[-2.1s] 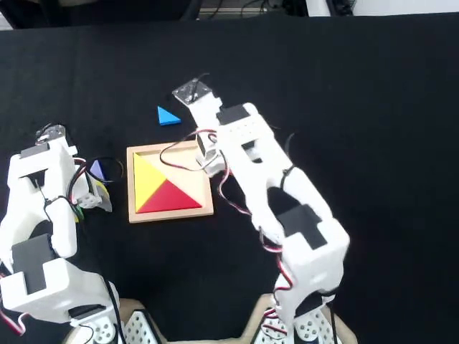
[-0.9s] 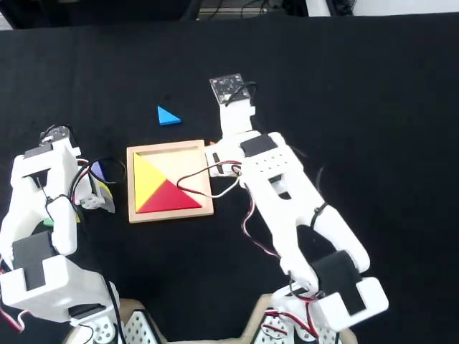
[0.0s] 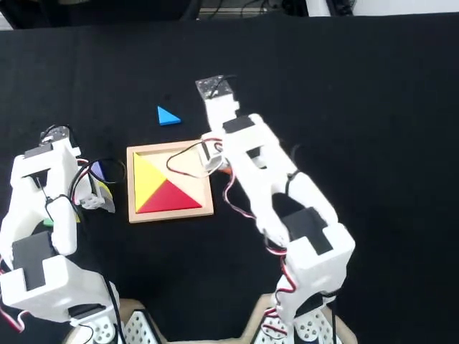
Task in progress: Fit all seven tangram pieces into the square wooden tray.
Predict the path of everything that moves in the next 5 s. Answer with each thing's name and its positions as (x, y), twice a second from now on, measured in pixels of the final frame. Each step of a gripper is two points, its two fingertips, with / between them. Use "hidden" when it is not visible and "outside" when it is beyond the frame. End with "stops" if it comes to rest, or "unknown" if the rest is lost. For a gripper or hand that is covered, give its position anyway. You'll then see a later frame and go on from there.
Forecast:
orange parallelogram: (225, 161) (225, 161) (225, 161) (222, 162) (204, 172) (186, 181) (192, 184) (199, 185) stops
large red triangle: (169, 199) (169, 199) (169, 199) (169, 199) (169, 199) (169, 199) (169, 199) (175, 199) (179, 200) stops
right gripper: (217, 161)/(235, 154) (217, 160)/(234, 154) (217, 159)/(234, 154) (214, 161)/(230, 155) (195, 169)/(213, 165) (177, 178)/(195, 175) (182, 181)/(200, 178) (189, 182)/(207, 178) (189, 181)/(207, 175) (186, 180)/(203, 173) (188, 176)/(205, 169)

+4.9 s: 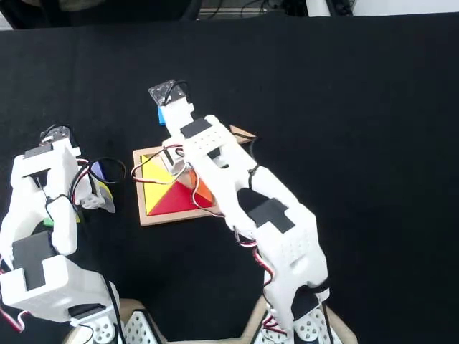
purple triangle: (93, 179) (93, 179) (93, 179) (93, 179) (93, 179) (93, 179) (93, 179) (93, 179) (96, 179) (114, 183) (125, 186)
green square: (60, 214) (60, 214) (60, 214) (60, 214) (60, 214) (57, 208) (52, 198) (51, 196) (65, 188) (94, 181) hidden
left gripper: (77, 218)/(109, 192) (77, 218)/(109, 192) (77, 218)/(109, 192) (74, 212)/(104, 183) (47, 200)/(67, 189) (28, 200)/(40, 200) (24, 210)/(33, 207) (25, 198)/(33, 193) (42, 183)/(52, 178) (78, 169)/(88, 163) outside
right gripper: (188, 177)/(205, 170) (187, 171)/(205, 164) (189, 171)/(207, 163) (184, 168)/(203, 157) (183, 172)/(203, 159) (187, 179)/(204, 166) (190, 185)/(206, 172) (190, 186)/(206, 173) (190, 186)/(206, 173) (190, 186)/(206, 173) (167, 194)/(178, 176)

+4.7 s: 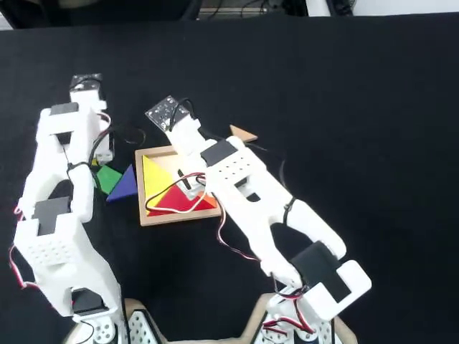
purple triangle: (125, 186) (125, 186) hidden hidden hidden hidden (142, 117) (206, 149) (215, 158) (209, 161) (203, 161)
left gripper: (94, 162)/(105, 156) outside (0, 239)/(4, 239) (8, 222)/(17, 223) (2, 211)/(11, 211) (0, 195)/(1, 193) (20, 156)/(31, 156) (109, 125)/(120, 123) (116, 150)/(128, 147) (119, 160)/(131, 157) (119, 160)/(131, 158)
right gripper: (190, 186)/(206, 173) (152, 200)/(160, 179) (124, 204)/(124, 176) (123, 201)/(120, 173) (126, 198)/(123, 174) (122, 178)/(120, 158) (139, 128)/(147, 110) (196, 153)/(209, 139) (205, 162)/(219, 148) (200, 164)/(214, 151) (193, 164)/(207, 150)

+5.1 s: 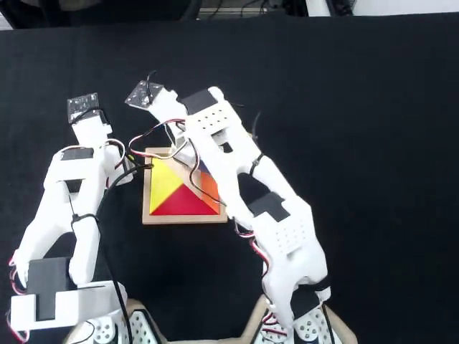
purple triangle: (202, 161) (203, 168) (195, 171) (195, 171) (195, 171) (195, 171) hidden hidden hidden hidden hidden
left gripper: (119, 161)/(131, 158) (119, 161)/(131, 158) (119, 161)/(131, 158) (116, 165)/(128, 162) (109, 176)/(120, 173) (102, 186)/(112, 184) (97, 193)/(106, 190) (94, 196)/(103, 193) (93, 198)/(103, 195) stops
right gripper: (192, 164)/(206, 150) (190, 168)/(204, 154) (180, 161)/(196, 146) (180, 165)/(195, 149) (199, 167)/(214, 153) (218, 170)/(232, 156) (216, 175)/(229, 161) (199, 183)/(210, 166) (193, 187)/(201, 167) (194, 189)/(199, 166) (195, 191)/(196, 165)

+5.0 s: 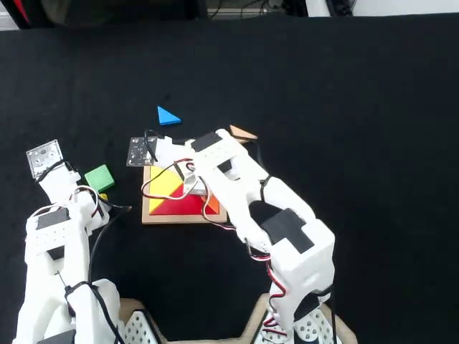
purple triangle: hidden (180, 167) (141, 169) (135, 171) (136, 171) (136, 171) (137, 170) (137, 170) (137, 170) hidden hidden
large yellow triangle: (163, 183) (162, 180) (162, 173) stops
left gripper: (95, 199)/(105, 196) (95, 199)/(105, 196) (86, 199)/(96, 195) (56, 194)/(65, 192) (82, 174)/(93, 184) (109, 154)/(121, 175) (120, 154)/(131, 178) (125, 158)/(138, 183) (129, 162)/(140, 184) (129, 163)/(137, 178) (136, 157)/(145, 173)
right gripper: (195, 191)/(196, 165) (195, 176)/(198, 161) (196, 163)/(203, 153) (186, 171)/(193, 161) (222, 181)/(230, 173) (257, 191)/(268, 185) (264, 194)/(275, 188) (264, 195)/(274, 190) (263, 197)/(274, 191) (263, 198)/(274, 192) (274, 193)/(285, 188)

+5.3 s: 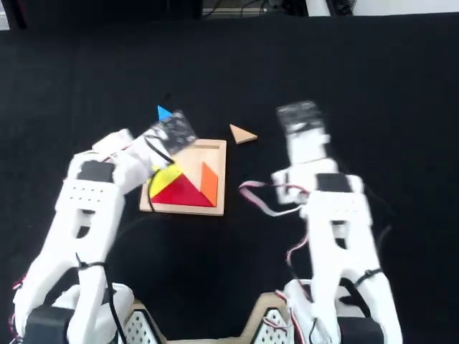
purple triangle: hidden (217, 153) (219, 155) (213, 157) (207, 157) stops
left gripper: (148, 155)/(157, 169) (188, 151)/(193, 167) (206, 151)/(210, 168) (201, 153)/(204, 170) (196, 153)/(200, 170) (196, 152)/(201, 169) (195, 141)/(203, 153) (194, 127)/(205, 135) (198, 117)/(212, 120) (206, 119)/(218, 123) (129, 135)/(141, 136)
right gripper: (291, 185)/(303, 183) (322, 179)/(333, 179) (334, 176)/(346, 178) (334, 176)/(346, 178) (334, 176)/(346, 178) (334, 176)/(346, 177) (333, 176)/(345, 177) (332, 176)/(343, 177) (332, 177)/(344, 178) (329, 174)/(341, 175) (284, 150)/(296, 147)

